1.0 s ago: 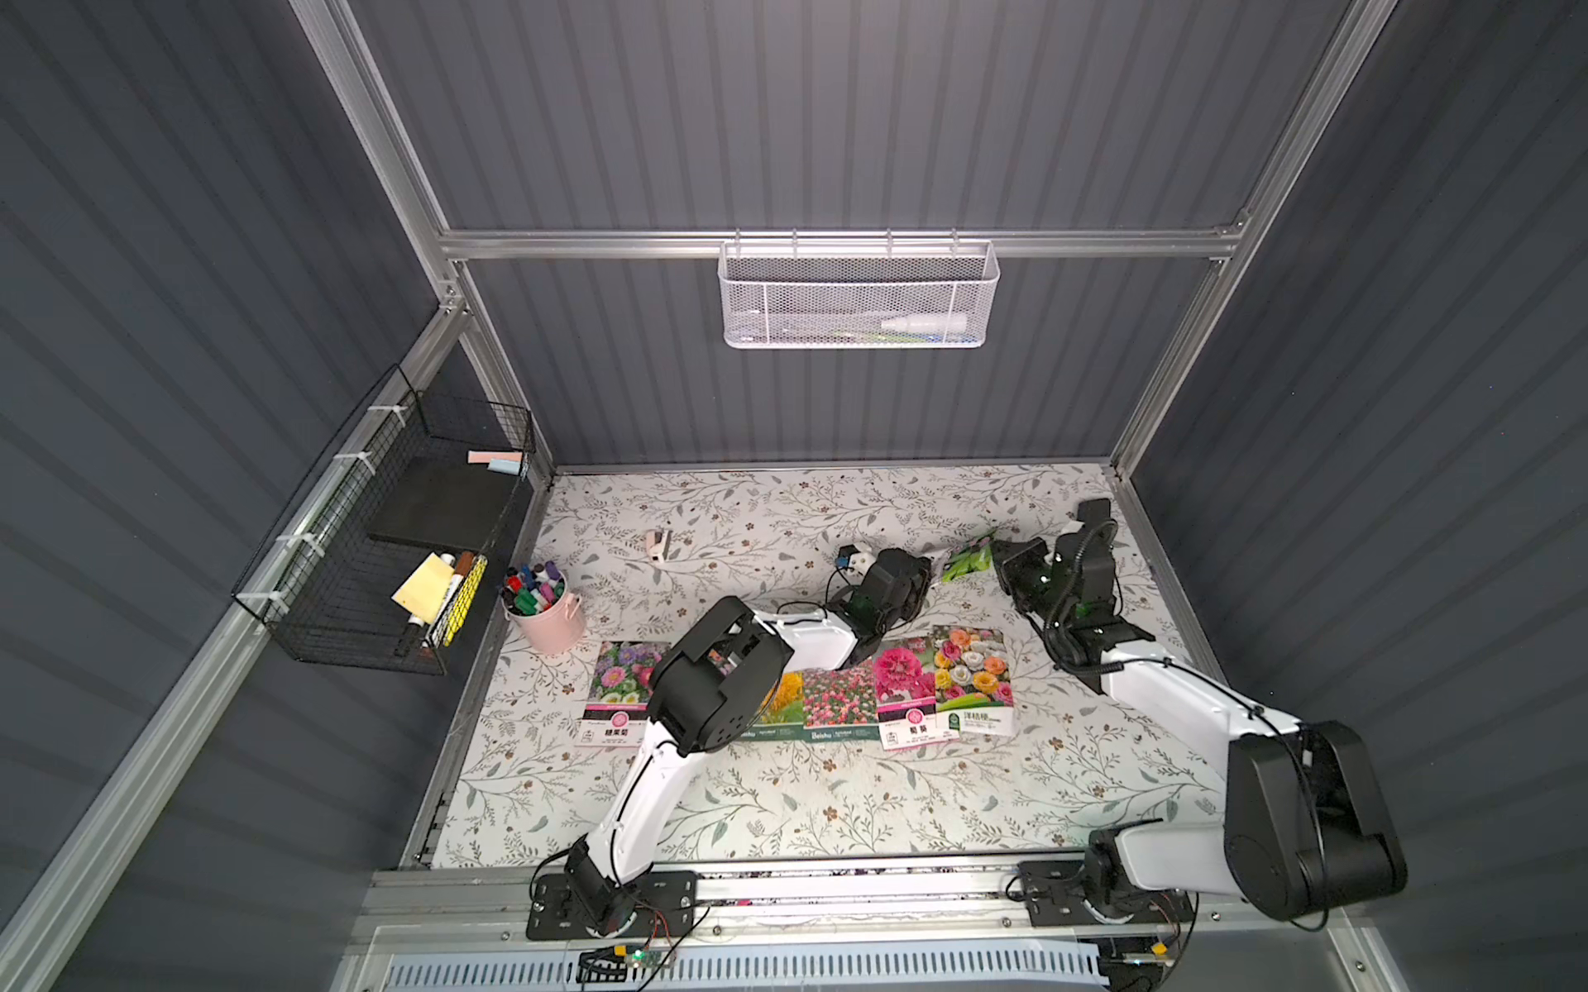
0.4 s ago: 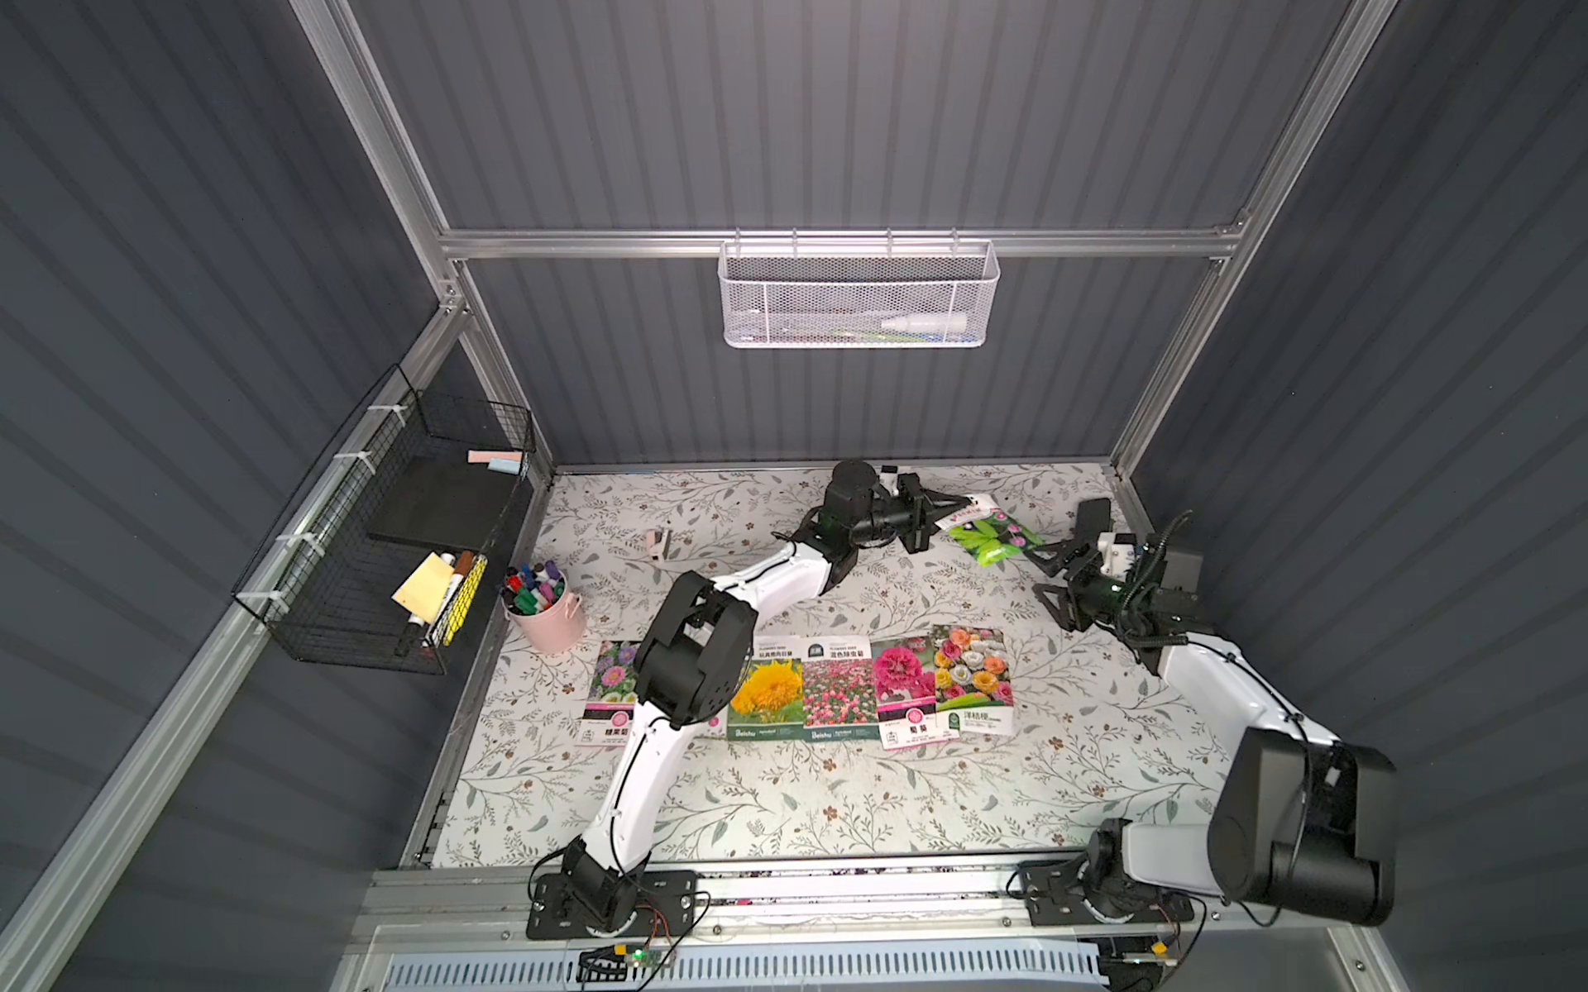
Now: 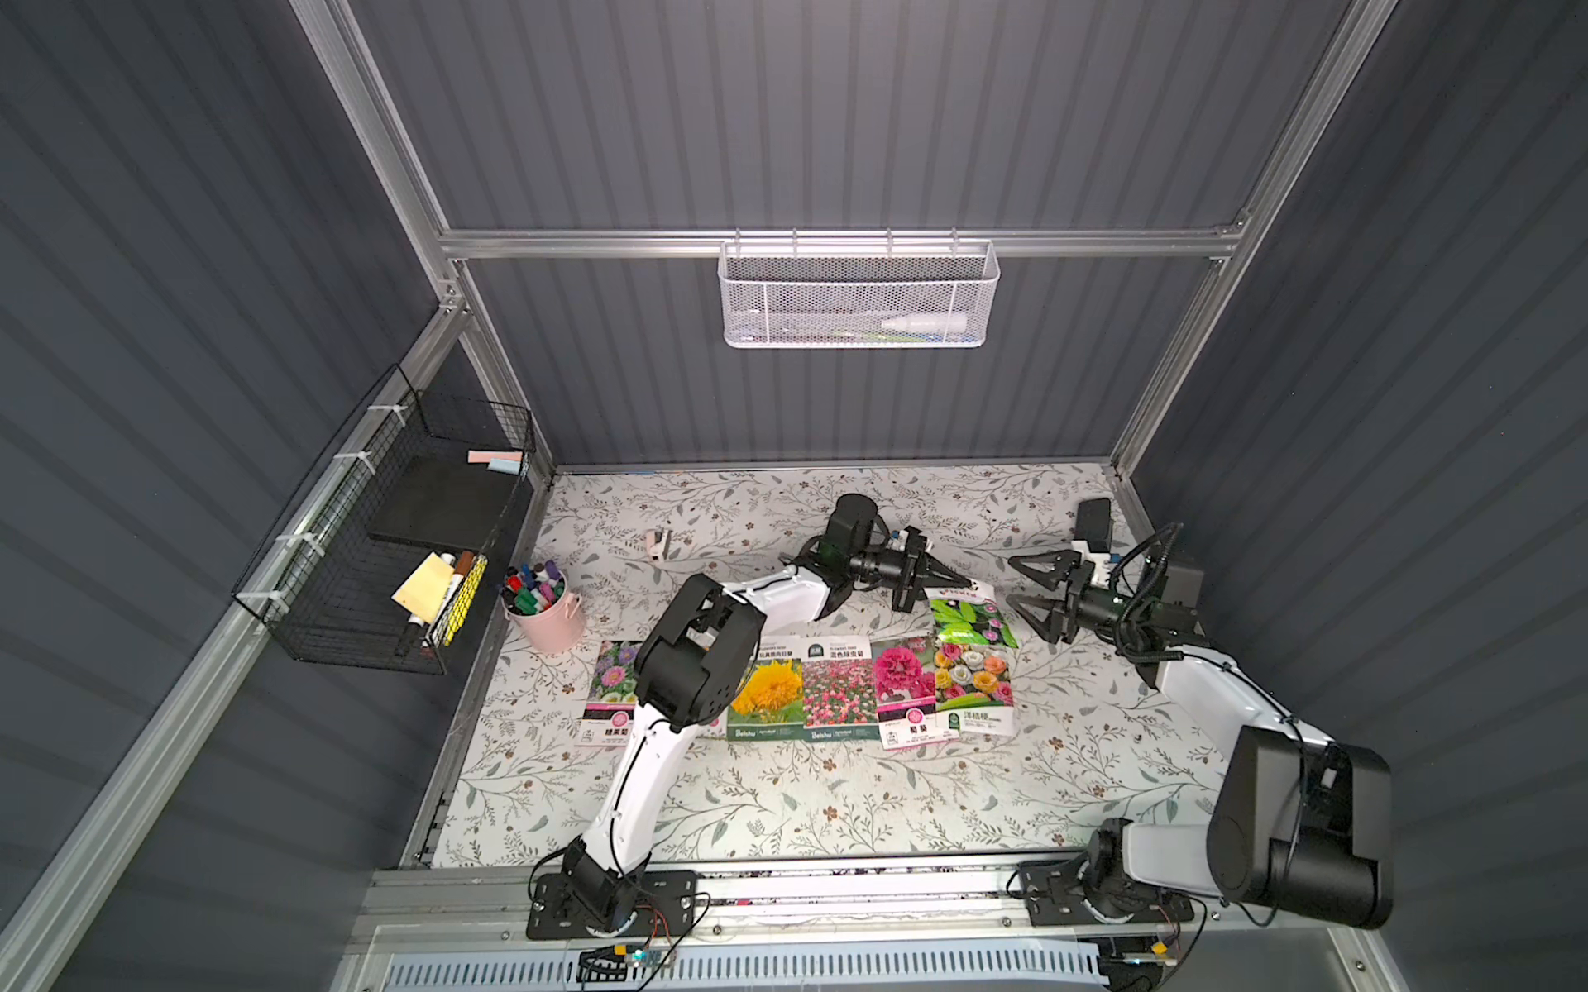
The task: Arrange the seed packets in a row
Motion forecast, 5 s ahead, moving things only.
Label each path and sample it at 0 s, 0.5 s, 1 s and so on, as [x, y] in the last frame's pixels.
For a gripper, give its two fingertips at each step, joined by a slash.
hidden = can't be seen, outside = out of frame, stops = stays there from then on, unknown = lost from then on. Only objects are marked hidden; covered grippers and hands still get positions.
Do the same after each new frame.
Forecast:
green vegetable seed packet: [968, 615] [960, 608] [962, 612] [990, 625] [1050, 651] [1052, 660] [1053, 669] [1054, 674] [1050, 670] [1041, 671] [1037, 672]
robot's left gripper: [967, 584]/[967, 584] [968, 568]/[968, 568] [960, 588]/[961, 586] [921, 609]/[948, 572] [857, 654]/[891, 620] [850, 667]/[885, 635] [847, 675]/[882, 642] [845, 677]/[881, 644] [844, 679]/[880, 646] [797, 662]/[848, 644] [593, 740]/[657, 721]
robot's right gripper: [1009, 563]/[1007, 599] [998, 602]/[998, 623] [995, 613]/[995, 614] [1025, 607]/[1025, 608] [1076, 652]/[1077, 652] [1092, 686]/[1093, 687] [1082, 685]/[1119, 720] [1076, 637]/[1116, 685] [1056, 608]/[1085, 657] [1040, 598]/[1076, 645] [1058, 568]/[1110, 599]

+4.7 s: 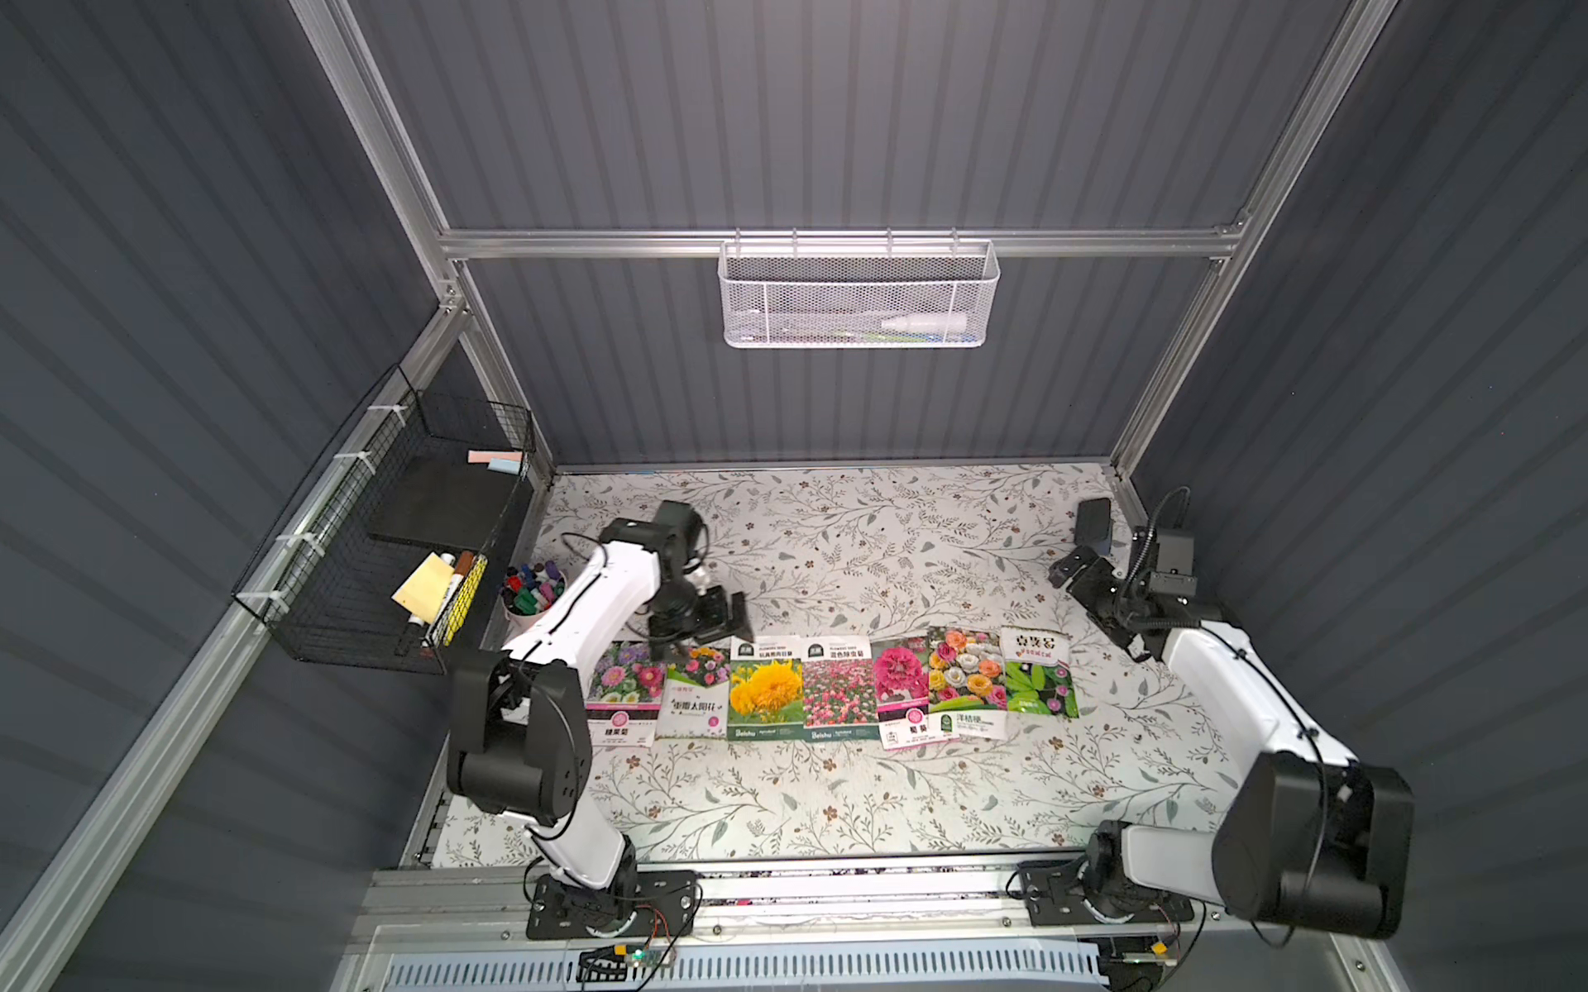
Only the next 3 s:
pink and purple flower seed packet: [623, 689] [646, 650] [669, 611] [687, 580] stops
robot's left gripper: [694, 658]/[752, 642] [596, 760]/[659, 742] [622, 657]/[679, 649] stops
robot's right gripper: [1054, 569]/[1098, 610] [1053, 582]/[1109, 606] [1050, 567]/[1107, 582] [1024, 600]/[1079, 610] stops

